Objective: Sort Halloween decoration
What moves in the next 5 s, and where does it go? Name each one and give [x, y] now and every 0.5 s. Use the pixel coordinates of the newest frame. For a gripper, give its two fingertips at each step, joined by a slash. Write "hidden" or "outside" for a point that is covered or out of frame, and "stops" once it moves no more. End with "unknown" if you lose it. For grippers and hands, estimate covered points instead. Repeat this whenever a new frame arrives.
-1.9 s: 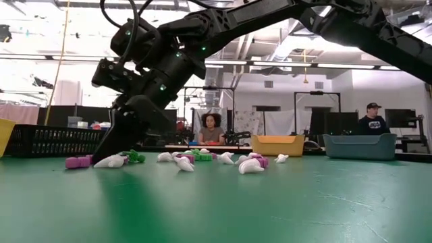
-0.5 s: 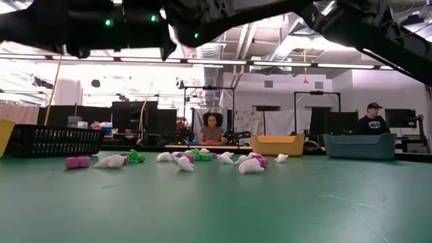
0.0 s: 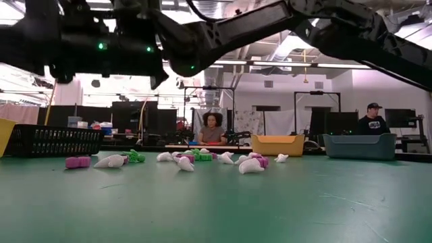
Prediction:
robot's right gripper: outside outside outside outside [84, 75]/[86, 79] [190, 136]/[190, 137] [243, 99]/[243, 101] [262, 106]/[259, 107] [261, 138]/[254, 137] [258, 157]/[249, 155] [256, 157]/[255, 156]

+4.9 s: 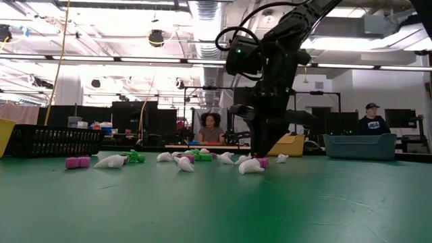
black Halloween figure: [257, 155] [249, 150] [184, 95] hidden hidden hidden hidden hidden hidden hidden hidden
robot's right gripper: [257, 157]/[254, 156] [243, 147]/[242, 147] [177, 86]/[177, 86] [111, 56]/[112, 56] [27, 27]/[27, 27] outside outside outside outside [129, 103]/[130, 104] [195, 132]/[195, 133]

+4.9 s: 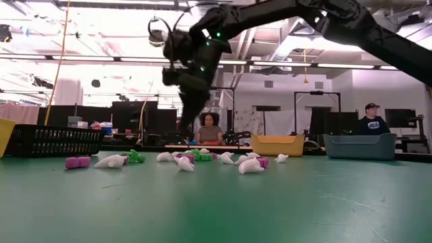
robot's right gripper: [185, 129]/[185, 130] [198, 135]/[198, 136] [204, 152]/[203, 151] [204, 149]/[202, 149] [203, 149]/[199, 148] [201, 149]/[197, 148] [210, 163]/[206, 161] [221, 163]/[217, 162] [214, 130]/[216, 131] [214, 113]/[215, 114] [212, 104]/[216, 106]

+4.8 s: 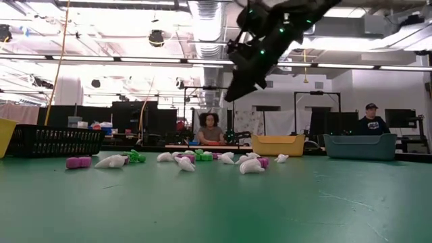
robot's right gripper: [219, 101]/[222, 103] [211, 130]/[216, 131] [201, 137]/[212, 139] [201, 155]/[213, 156] [209, 159]/[213, 159] [203, 133]/[204, 133] [154, 93]/[155, 93] [50, 68]/[51, 69] outside outside outside/[8, 76]

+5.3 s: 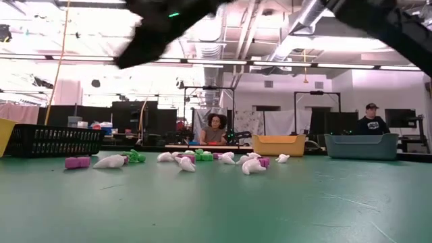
purple Halloween figure: [263, 163] [263, 163] [263, 163] [263, 163] [263, 163] [262, 163] [265, 157] [257, 124] [199, 85] [143, 66] [45, 63]
robot's right gripper: [127, 68]/[129, 71] [248, 84]/[248, 86] [264, 98]/[269, 101] [254, 131]/[263, 133] [248, 141]/[257, 144] [253, 162]/[263, 164] [263, 160]/[264, 161] [257, 115]/[257, 115] [188, 83]/[189, 83] [144, 67]/[144, 67] [49, 61]/[49, 61]

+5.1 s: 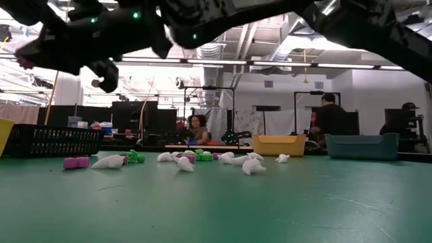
robot's right gripper: [37, 56]/[37, 56] [2, 48]/[2, 49] outside outside/[11, 70] [117, 35]/[125, 44] [250, 2]/[253, 5] [246, 76]/[254, 78] [215, 107]/[223, 111] [211, 128]/[221, 132] [216, 143]/[226, 145] [212, 147]/[222, 149]

